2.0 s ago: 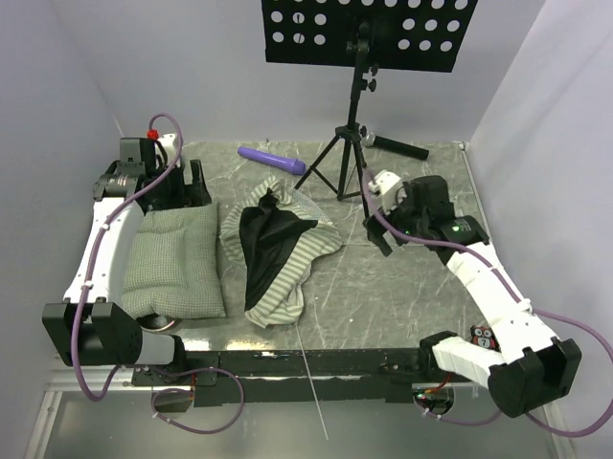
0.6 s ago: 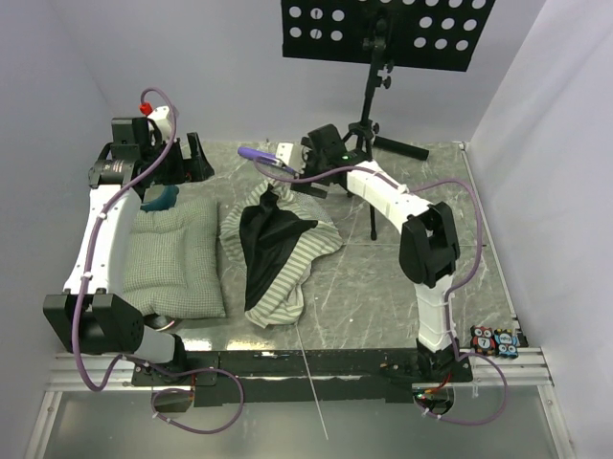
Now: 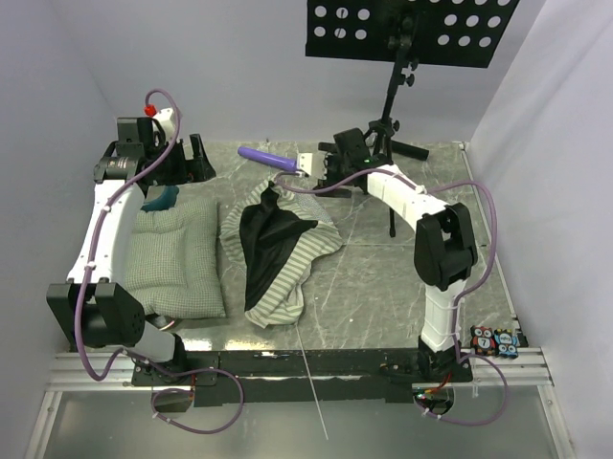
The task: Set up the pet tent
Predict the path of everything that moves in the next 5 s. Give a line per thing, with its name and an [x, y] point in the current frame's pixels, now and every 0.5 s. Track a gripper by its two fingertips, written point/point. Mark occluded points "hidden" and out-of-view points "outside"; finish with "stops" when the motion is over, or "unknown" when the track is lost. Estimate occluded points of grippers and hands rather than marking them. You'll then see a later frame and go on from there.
black music stand: [400, 101] [444, 101] [470, 103] [476, 103] stops
striped and black pet tent fabric: [278, 249] [278, 249] [278, 249] [278, 249] [278, 249] [278, 249] [281, 248] [291, 247] [302, 246] [307, 245] [307, 245]
thin white tent pole: [291, 293] [291, 293] [291, 293] [291, 293] [291, 293] [291, 293] [294, 292] [303, 291] [312, 290] [317, 290] [317, 290]
thin white tent pole: [326, 244] [326, 244] [326, 244] [326, 244] [326, 244] [326, 244] [328, 244] [336, 243] [344, 243] stops
robot's left gripper: [184, 176]/[214, 173] [186, 174]/[216, 170] [189, 173]/[218, 169] [189, 172]/[219, 168] [200, 178]/[226, 176] [192, 195]/[215, 189] [185, 198]/[208, 190] [188, 207]/[206, 202] [194, 221]/[209, 224] [194, 222]/[210, 227] [195, 217]/[212, 223]
robot's right gripper: [338, 188]/[340, 158] [370, 193]/[373, 163] [388, 197]/[392, 167] [387, 202]/[393, 172] [320, 215]/[326, 184] [271, 281]/[262, 249] [232, 254]/[236, 223] [287, 254]/[289, 241] [303, 254]/[310, 234] [275, 253]/[277, 228] [273, 248]/[273, 238]

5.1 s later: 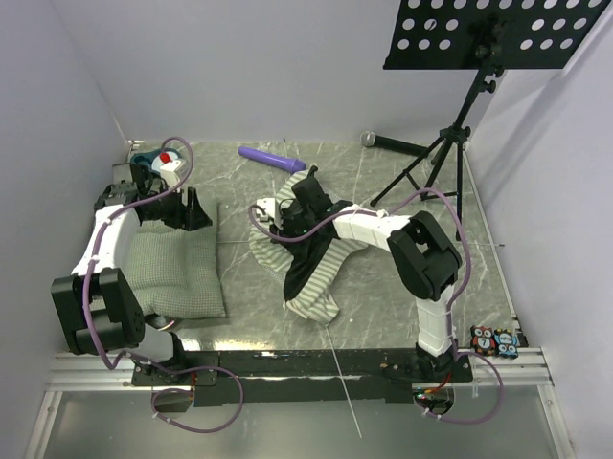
striped and black pet tent fabric: [307, 245] [316, 238] [332, 223] [345, 217] [357, 218] [358, 220] [359, 222] [366, 218] [381, 206] [376, 208] [364, 210]
green checked cushion: [170, 261] [162, 259] [160, 256] [159, 252] [159, 251] [153, 246] [155, 249] [162, 256] [170, 261] stops
purple toy microphone: [272, 160] [275, 156] [280, 140] stops
thin white tent pole: [317, 290] [327, 288] [356, 276] [376, 264] [384, 260] [382, 261] [379, 265] [380, 265] [389, 257] [384, 259] [366, 263]
thin white tent pole: [349, 243] [347, 222] [334, 206] [333, 199] [335, 199] [334, 202] [329, 204] [322, 201] [316, 189] [311, 188] [313, 198]
robot's left gripper: [195, 217]/[211, 222] [192, 186]/[214, 188] [127, 112]/[154, 105] [96, 101]/[118, 97] [159, 173]/[184, 186] [188, 218]/[189, 219] [115, 200]/[115, 200] [147, 209]/[167, 201] [193, 169]/[204, 174] [210, 133]/[214, 133] [234, 108]/[234, 108]
robot's right gripper: [272, 241]/[272, 239] [287, 203]/[287, 202] [306, 183]/[307, 183] [324, 172]/[324, 172] [336, 170]/[337, 169] [337, 173]/[337, 172] [338, 175]/[339, 174] [334, 168]/[335, 167] [334, 149]/[334, 148] [327, 149]/[328, 148] [316, 144]/[317, 143]

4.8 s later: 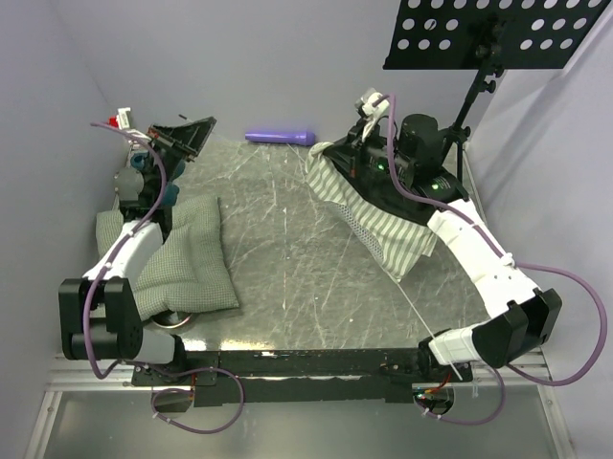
striped and black pet tent fabric: [374, 208] [350, 212] [328, 217] [324, 225] [324, 231] [324, 237] [324, 241] [324, 237] stops
thin white tent pole: [382, 259] [346, 269] [312, 278] [308, 284] [305, 288] stops
thin white tent pole: [310, 184] [316, 216] [321, 244] [319, 248] stops
robot's left gripper: [214, 118]/[214, 118] [268, 126]/[268, 126] [286, 164]/[286, 164] [289, 174]/[289, 174] [290, 176]/[290, 176] [293, 181]/[293, 181] [288, 179]/[288, 179] [289, 182]/[289, 182] [285, 184]/[285, 184] [270, 187]/[274, 197] [266, 180]/[268, 188]
robot's right gripper: [323, 149]/[324, 148] [308, 134]/[309, 133] [293, 140]/[293, 140] [292, 151]/[292, 150] [291, 162]/[291, 161] [294, 169]/[294, 168] [294, 190]/[298, 178] [292, 175]/[292, 175] [293, 182]/[293, 182] [295, 178]/[295, 178] [295, 176]/[295, 176]

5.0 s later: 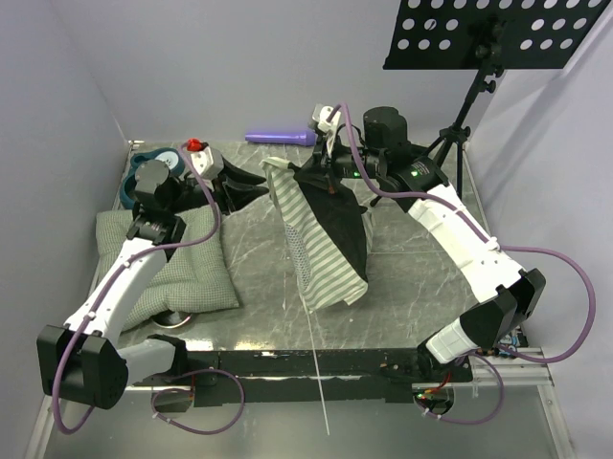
striped and black pet tent fabric: [321, 235] [321, 235] [324, 230] [326, 235] [327, 240] [327, 244] [313, 235] [282, 224] [252, 237] stops
thin white tent pole: [304, 292] [305, 292] [309, 289] [303, 292] [303, 294] [303, 296] [298, 294] [278, 289] [245, 288] stops
thin white tent pole: [319, 251] [319, 251] [319, 251] [319, 251] [319, 251] [319, 252] [321, 248] [317, 241] [298, 241] stops
robot's left gripper: [266, 180]/[268, 188] [274, 183]/[274, 184] [280, 179]/[280, 179] [287, 188]/[287, 188] [290, 189]/[290, 189] [294, 192]/[294, 192] [268, 183]/[268, 183] [202, 186]/[202, 186] [137, 217]/[158, 222] [188, 176]/[204, 203] [341, 195]/[340, 219]
robot's right gripper: [295, 176]/[295, 176] [295, 175]/[295, 175] [299, 166]/[299, 166] [299, 164]/[299, 163] [300, 173]/[300, 173] [301, 175]/[301, 175] [282, 195]/[286, 173] [313, 187]/[328, 168] [336, 206]/[353, 193] [365, 211]/[386, 203] [402, 225]/[423, 219]

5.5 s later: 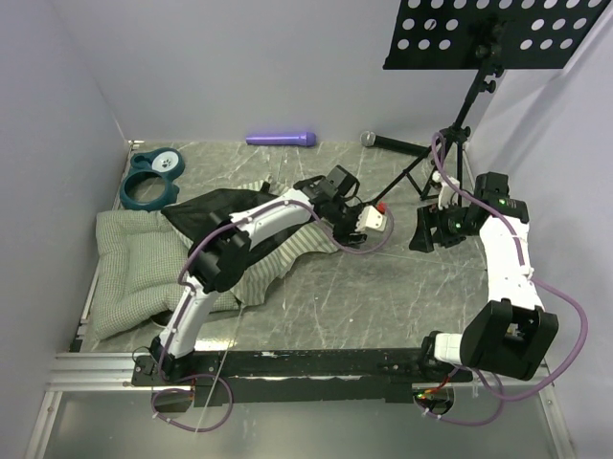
striped and black pet tent fabric: [251, 239] [251, 239] [251, 239] [250, 239] [248, 238] [246, 236] [247, 234] [247, 231] [252, 223] [222, 178] [221, 209]
thin white tent pole: [246, 287] [246, 287] [246, 287] [246, 287] [246, 287] [247, 288] [246, 288] [244, 287] [245, 273] [233, 209] [226, 232]
thin white tent pole: [297, 241] [297, 241] [297, 241] [297, 241] [297, 237] [298, 230] [302, 226] [307, 224] [299, 217] [294, 204] [290, 218]
robot's left gripper: [365, 229]/[359, 248] [322, 187]/[320, 211] [333, 213]/[330, 235] [341, 234]/[338, 250] [330, 244]/[330, 244] [328, 228]/[328, 228] [301, 167]/[303, 194] [302, 202]/[300, 221] [351, 219]/[351, 219] [358, 195]/[358, 195] [323, 241]/[323, 241]
robot's right gripper: [410, 247]/[431, 240] [401, 260]/[412, 254] [400, 256]/[407, 248] [405, 254]/[416, 239] [402, 260]/[413, 242] [404, 254]/[404, 254] [404, 250]/[404, 250] [402, 245]/[402, 245] [394, 244]/[394, 244] [375, 231]/[375, 231] [370, 236]/[370, 236]

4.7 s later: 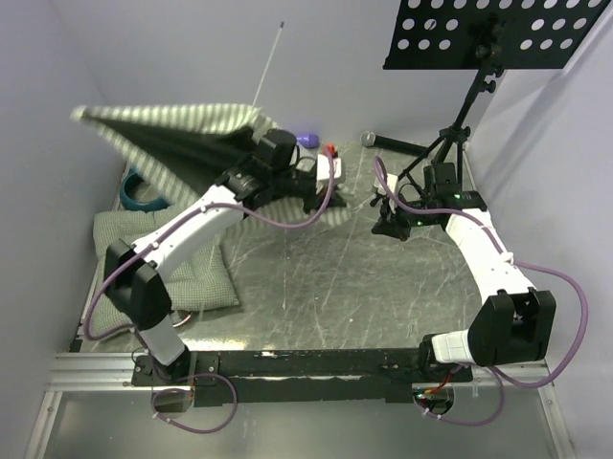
striped and black pet tent fabric: [211, 163] [226, 235] [228, 235] [228, 230] [227, 226] [226, 225] [225, 226] [220, 229] [214, 240] [213, 251] [211, 262]
thin white tent pole: [228, 186] [225, 257] [231, 262] [233, 263] [234, 263] [233, 264] [231, 265] [228, 270] [235, 272] [239, 271] [243, 276]
thin white tent pole: [292, 200] [289, 228] [314, 218] [319, 205] [323, 196] [323, 196] [323, 195] [307, 203] [281, 206] [252, 214] [227, 233]
robot's left gripper: [348, 205]/[348, 206] [315, 238]/[316, 239] [310, 211]/[311, 211] [302, 196]/[303, 196] [299, 189]/[300, 190] [300, 191]/[300, 191] [299, 191]/[299, 191] [299, 194]/[300, 195] [302, 192]/[302, 192] [305, 182]/[306, 183] [311, 213]/[312, 214]
robot's right gripper: [371, 231]/[371, 231] [364, 237]/[366, 231] [382, 210]/[403, 192] [441, 200]/[465, 211] [454, 174]/[467, 191] [454, 152]/[466, 166] [455, 148]/[461, 157] [440, 138]/[440, 138] [403, 133]/[403, 133] [363, 147]/[363, 147] [323, 186]/[323, 186]

